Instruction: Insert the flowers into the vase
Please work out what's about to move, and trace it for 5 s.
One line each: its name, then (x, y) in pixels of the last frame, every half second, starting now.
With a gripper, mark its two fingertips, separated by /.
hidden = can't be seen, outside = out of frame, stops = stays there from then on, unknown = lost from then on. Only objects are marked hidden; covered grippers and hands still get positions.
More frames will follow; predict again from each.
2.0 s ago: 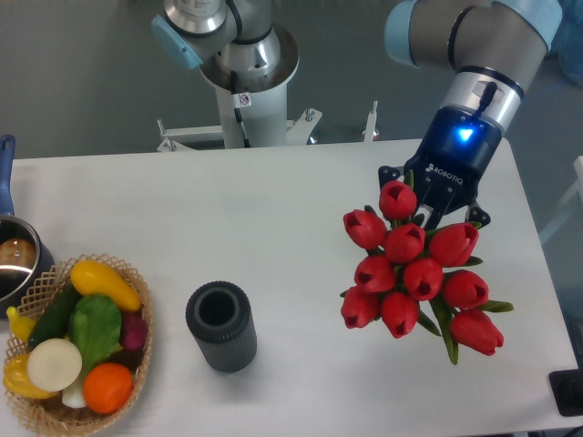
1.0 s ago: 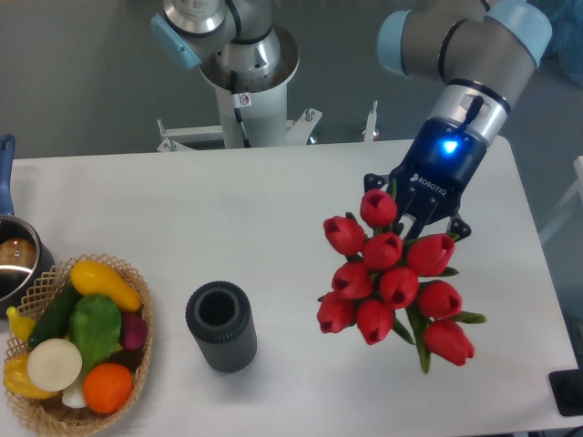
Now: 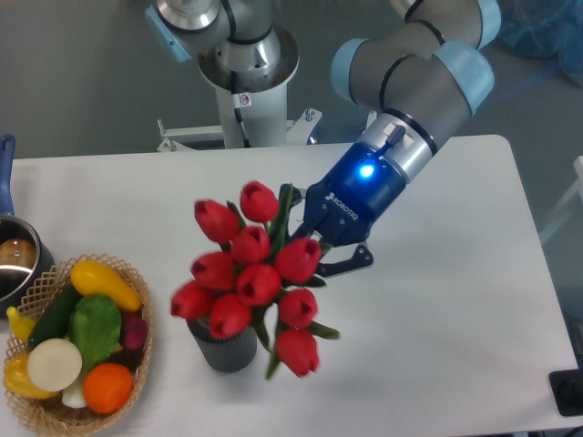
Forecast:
red tulip bouquet: (252, 276) (206, 209) (182, 191) (179, 197) (187, 206) (199, 214) (207, 224) (214, 235) (220, 245) (224, 253) (227, 261)
gripper: (279, 289)/(268, 279) (231, 264)/(223, 253) (198, 258)/(191, 248) (191, 260)/(184, 250) (196, 270)/(190, 260) (205, 275)/(199, 265) (208, 279)/(201, 269) (213, 288)/(206, 278) (217, 291)/(210, 281) (220, 298)/(213, 288) (223, 305)/(216, 294)

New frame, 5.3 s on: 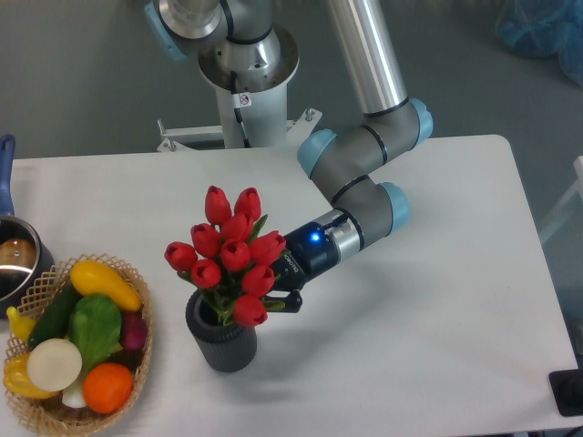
red tulip bouquet: (229, 266) (230, 269) (232, 272) (233, 275) (234, 276) (250, 278) (265, 271) (265, 269) (254, 271) (243, 274) (233, 276)
dark ribbed vase: (221, 327) (222, 327) (223, 327) (224, 326) (226, 325) (226, 326) (224, 331) (222, 333) (226, 330) (231, 326) (234, 324)
gripper: (225, 308)/(218, 297) (230, 311)/(222, 300) (230, 314)/(223, 304) (230, 316)/(222, 304) (230, 316)/(222, 305) (236, 318)/(226, 305) (241, 321)/(226, 300) (238, 318)/(222, 295) (230, 316)/(213, 291) (231, 319)/(211, 290) (237, 323)/(210, 283)

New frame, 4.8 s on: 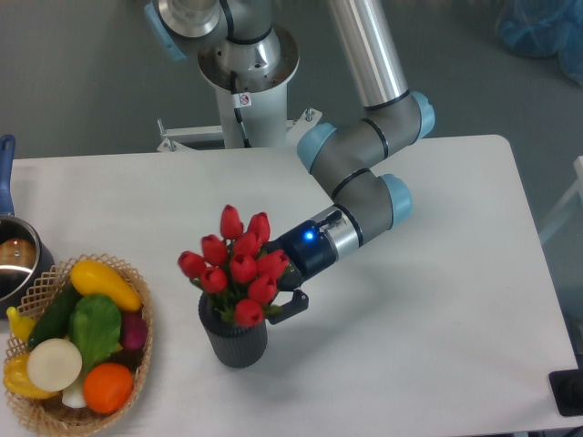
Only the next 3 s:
red tulip bouquet: (236, 275) (229, 278) (223, 282) (218, 283) (218, 280) (218, 277) (219, 275)
gripper: (235, 321)/(210, 285) (238, 323)/(209, 281) (248, 324)/(215, 276) (263, 316)/(227, 270) (290, 302)/(251, 261) (348, 267)/(303, 235) (427, 204)/(374, 187)

